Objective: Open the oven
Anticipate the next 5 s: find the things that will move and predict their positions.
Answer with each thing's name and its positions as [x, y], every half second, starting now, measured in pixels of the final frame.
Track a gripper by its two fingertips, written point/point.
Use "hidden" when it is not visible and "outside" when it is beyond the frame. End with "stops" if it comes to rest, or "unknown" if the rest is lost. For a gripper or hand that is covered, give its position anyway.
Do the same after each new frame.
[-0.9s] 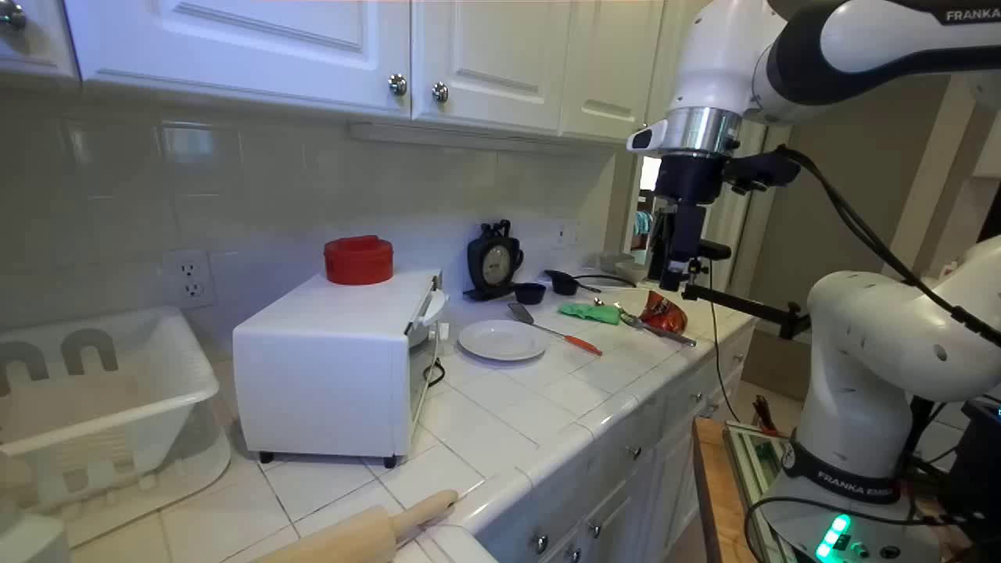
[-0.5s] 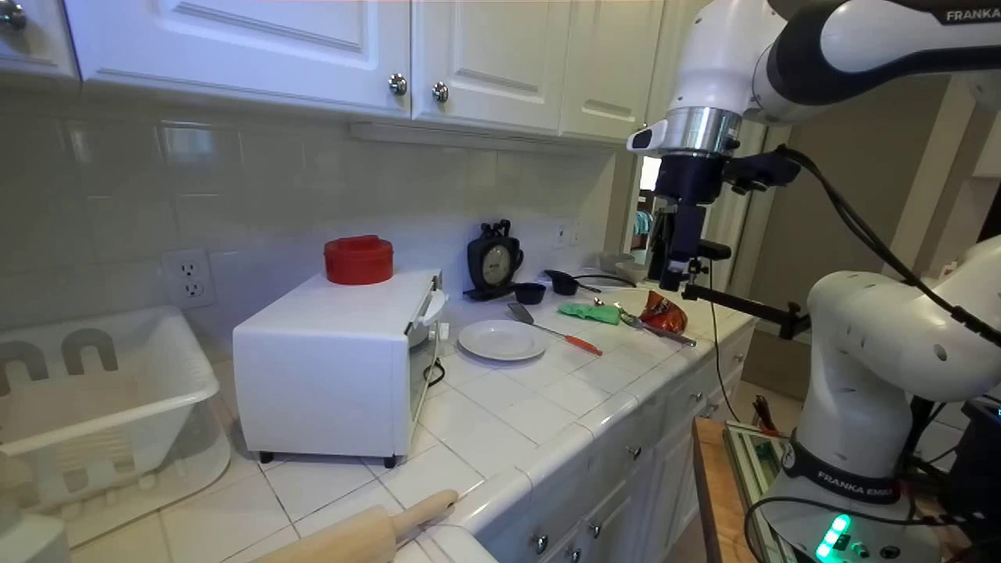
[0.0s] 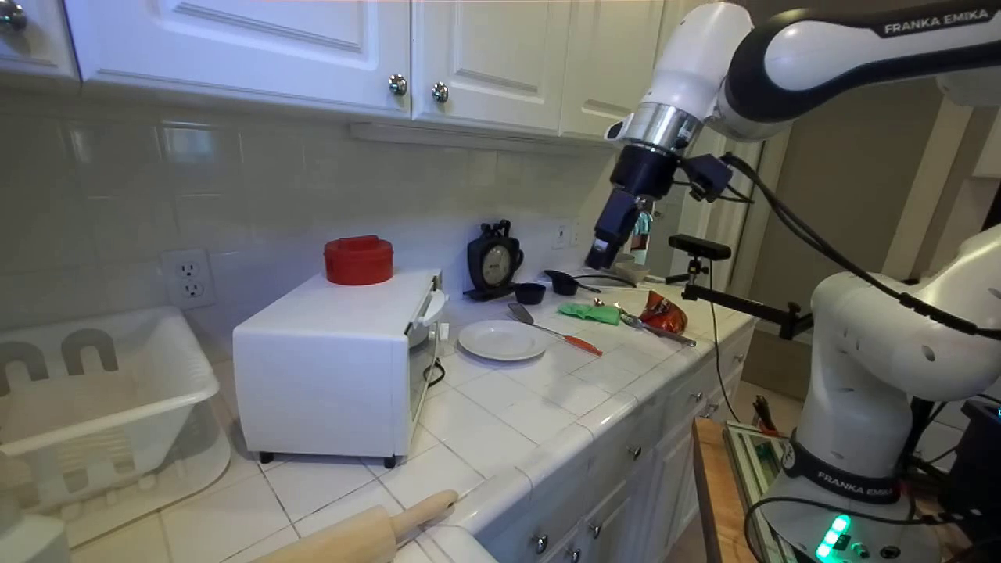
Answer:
gripper: [603, 266]/[592, 267] [542, 257]/[512, 248] [522, 261]/[484, 252] [512, 258]/[476, 260] [490, 262]/[461, 267] [481, 260]/[456, 266] [467, 275]/[449, 285] [437, 284]/[431, 288] [433, 286]/[433, 286] stops

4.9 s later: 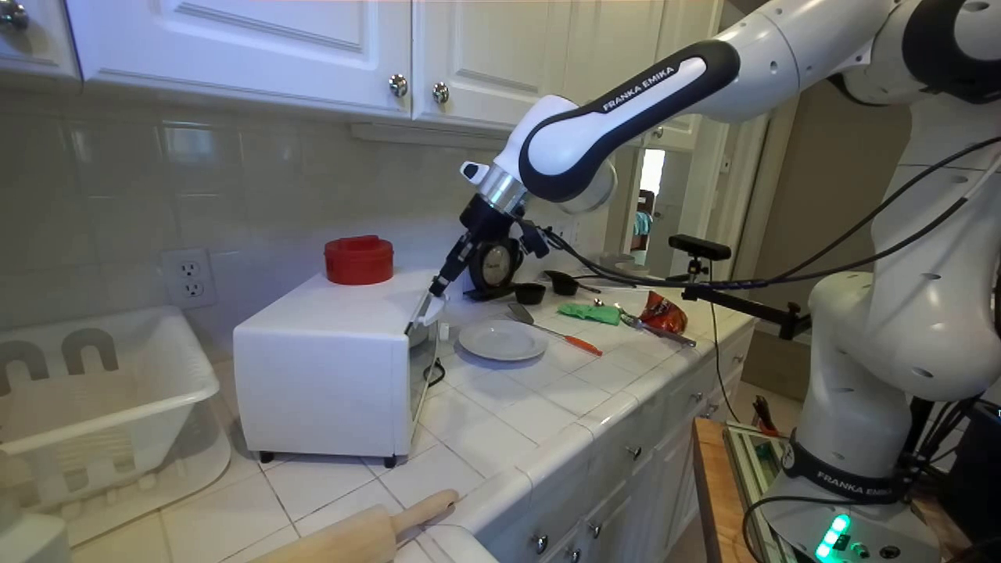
toaster oven glass door: [425, 344] [427, 344] [433, 345] [444, 350] [459, 359] [474, 373] [476, 386] [477, 396] stops
gripper: [434, 292]/[434, 293] [437, 293]/[436, 293] [448, 296]/[447, 296] [466, 303]/[466, 303] [496, 323]/[496, 323] [517, 346]/[517, 346] [519, 349]/[519, 349] [524, 329]/[524, 329] [535, 312]/[535, 312] [552, 292]/[550, 296] [560, 250]/[549, 261]

